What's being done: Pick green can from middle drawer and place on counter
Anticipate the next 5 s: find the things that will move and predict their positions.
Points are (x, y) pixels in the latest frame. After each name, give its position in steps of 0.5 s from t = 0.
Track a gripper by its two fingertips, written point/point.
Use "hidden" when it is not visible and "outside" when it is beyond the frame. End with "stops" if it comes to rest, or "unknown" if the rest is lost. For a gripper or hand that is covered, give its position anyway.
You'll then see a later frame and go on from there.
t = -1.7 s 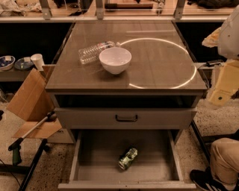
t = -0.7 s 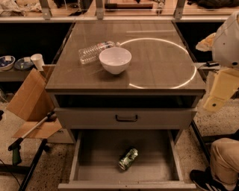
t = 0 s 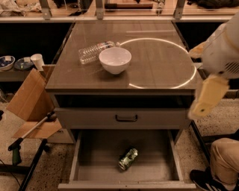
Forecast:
robot gripper: (189, 54)/(192, 117) (160, 77)/(162, 131) (151, 92)/(153, 143) (152, 102)/(156, 155) (149, 108)/(154, 160) (145, 110)/(150, 162) (140, 117)/(145, 165) (136, 127)/(140, 169) (133, 133)/(136, 173) (128, 137)/(130, 175) (126, 138)/(127, 175)

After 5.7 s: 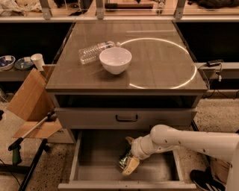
green can: (128, 158) (128, 158) (128, 158) (127, 160) (126, 158) (113, 161) (115, 166) (111, 164) (114, 166) (110, 163) (113, 165)
robot gripper: (126, 138)/(125, 174) (127, 138)/(125, 173) (129, 140)/(127, 173) (130, 143)/(127, 173) (132, 145)/(127, 168) (139, 157)/(138, 165) (148, 162)/(148, 164) (149, 161)/(149, 164) (149, 160)/(149, 163) (147, 159)/(147, 162) (149, 160)/(149, 163)

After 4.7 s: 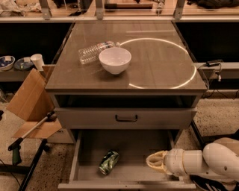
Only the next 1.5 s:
robot gripper: (147, 159)/(147, 161) (150, 161)/(150, 163) (156, 152)/(153, 178) (160, 142)/(155, 190)

